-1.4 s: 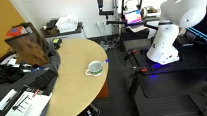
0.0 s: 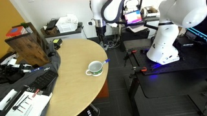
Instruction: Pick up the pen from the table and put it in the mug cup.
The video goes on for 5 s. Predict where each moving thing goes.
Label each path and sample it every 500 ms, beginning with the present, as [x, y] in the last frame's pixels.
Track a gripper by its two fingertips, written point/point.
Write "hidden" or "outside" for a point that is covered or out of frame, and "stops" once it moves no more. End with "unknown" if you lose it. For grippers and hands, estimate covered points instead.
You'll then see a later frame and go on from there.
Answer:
marker pen with blue cap: [105, 62] [105, 62] [105, 62] [105, 62] [105, 62] [105, 62] [105, 59] [105, 58] [98, 56] [102, 70] [102, 73]
gripper: [100, 41]/[104, 47] [102, 49]/[107, 53] [102, 50]/[107, 55] [102, 55]/[107, 60] [101, 58]/[106, 64] [101, 61]/[104, 64] [102, 61]/[103, 62] [103, 59]/[104, 60] [94, 55]/[96, 56] [102, 72]/[105, 73] [91, 66]/[93, 66]

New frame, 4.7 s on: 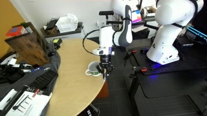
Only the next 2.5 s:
marker pen with blue cap: [105, 76] [100, 71] [96, 66] [92, 63] [93, 68] [94, 69]
gripper: [104, 78]/[106, 78] [88, 63]/[91, 63] [91, 63]/[94, 62] [91, 65]/[94, 64] [89, 68]/[93, 67] [89, 67]/[98, 66]

